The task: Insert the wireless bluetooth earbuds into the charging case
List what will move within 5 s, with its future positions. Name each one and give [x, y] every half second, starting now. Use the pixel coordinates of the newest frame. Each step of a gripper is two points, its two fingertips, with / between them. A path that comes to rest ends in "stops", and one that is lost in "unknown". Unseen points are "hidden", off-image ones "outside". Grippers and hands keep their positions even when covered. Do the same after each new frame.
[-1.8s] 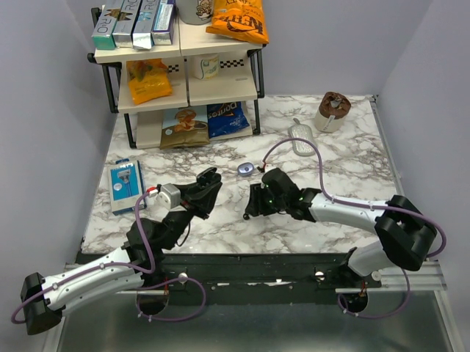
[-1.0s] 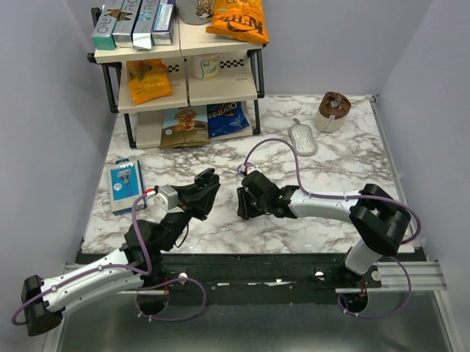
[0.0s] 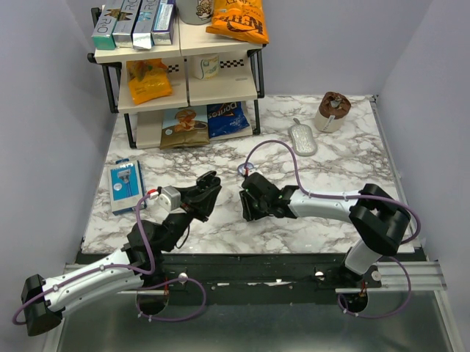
robot's right gripper: [244, 215]/[252, 213] [248, 215]/[256, 212] [251, 212]/[257, 210] [243, 215]/[251, 211] [242, 217]/[250, 213] [241, 217]/[249, 213] [242, 217]/[250, 213] [244, 219]/[252, 215] [250, 216]/[253, 215] [255, 212]/[256, 210] [246, 202]/[247, 201]

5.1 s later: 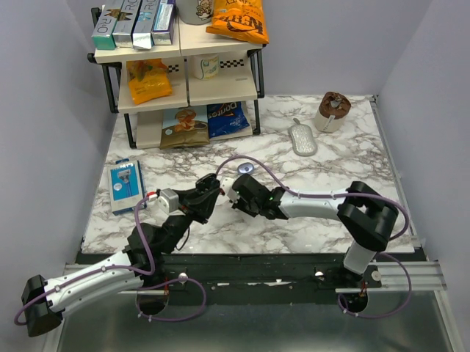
black earbud: hidden hidden [242, 205] hidden hidden hidden hidden hidden hidden hidden [261, 183]
robot's right gripper: [246, 205]/[246, 204] [240, 208]/[245, 199] [239, 196]/[247, 186] [235, 206]/[242, 203] [230, 206]/[237, 203] [232, 207]/[240, 203] [234, 206]/[241, 202] [239, 203]/[242, 202] [242, 202]/[242, 202] [252, 194]/[252, 194] [260, 174]/[260, 174]

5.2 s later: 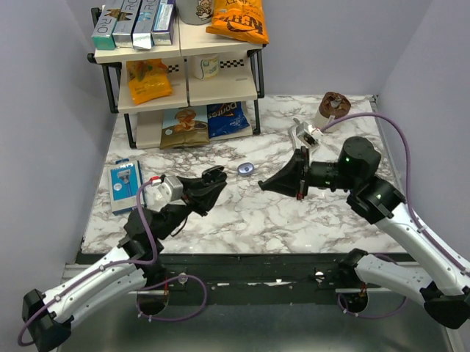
black charging case: [214, 175] [249, 181] [256, 190] [258, 198] [257, 200] [257, 203] [257, 206] [258, 207] [258, 206] [260, 201] [264, 194]
black earbud: [261, 183] [272, 212] hidden hidden hidden hidden hidden hidden hidden hidden hidden
robot's left gripper: [222, 176]/[227, 181] [256, 187]/[256, 194] [262, 197]/[261, 203] [261, 206]/[260, 213] [261, 212]/[260, 219] [262, 213]/[261, 219] [263, 212]/[262, 219] [263, 215]/[262, 222] [264, 213]/[263, 220] [264, 213]/[263, 220] [266, 202]/[267, 209]
robot's right gripper: [262, 185]/[262, 185] [277, 214]/[277, 214] [271, 212]/[271, 212] [264, 206]/[264, 206] [259, 208]/[259, 208] [257, 208]/[257, 208] [257, 208]/[257, 208] [256, 207]/[256, 207] [257, 207]/[256, 203] [261, 198]/[261, 191] [267, 185]/[275, 169]

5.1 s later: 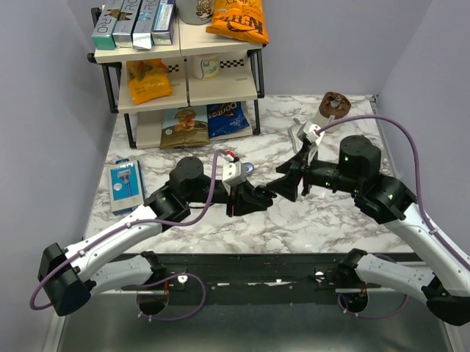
black charging case: [264, 193] [268, 188] [269, 185] [270, 184] [270, 184] [270, 184] [269, 184] [269, 184] [268, 185] stops
robot's left gripper: [268, 201]/[268, 207] [273, 194]/[274, 200] [274, 194]/[276, 200] [275, 194]/[276, 199] [275, 193]/[276, 199] [275, 193]/[276, 199] [274, 193]/[276, 199] stops
robot's right gripper: [267, 185]/[276, 170] [275, 180]/[280, 172] [269, 187]/[274, 177] [273, 187]/[279, 174] [271, 186]/[275, 176] [269, 186]/[273, 177] [268, 187]/[273, 177] [268, 186]/[272, 178] [268, 185]/[272, 177] [269, 183]/[271, 179] [277, 182]/[286, 170]

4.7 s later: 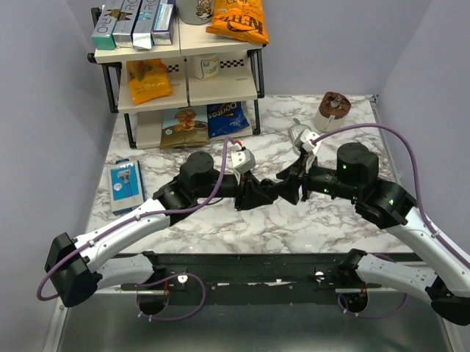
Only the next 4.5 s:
black charging case: [268, 186] [265, 188] [263, 190] [263, 188] [267, 184] [272, 180] [270, 178] stops
robot's left gripper: [272, 194]/[274, 199] [269, 195]/[270, 201] [266, 196]/[268, 202] [267, 195]/[269, 201] [267, 183]/[271, 186] [280, 178]/[285, 179] [273, 179]/[277, 179] [270, 178]/[279, 179] [248, 183]/[258, 184] [208, 173]/[231, 171]
robot's right gripper: [269, 188]/[276, 176] [281, 172]/[291, 164] [269, 176]/[276, 169] [266, 185]/[271, 177] [280, 171]/[294, 166] [288, 178]/[302, 174] [290, 179]/[304, 175] [292, 178]/[306, 174] [294, 179]/[308, 174] [296, 181]/[316, 177]

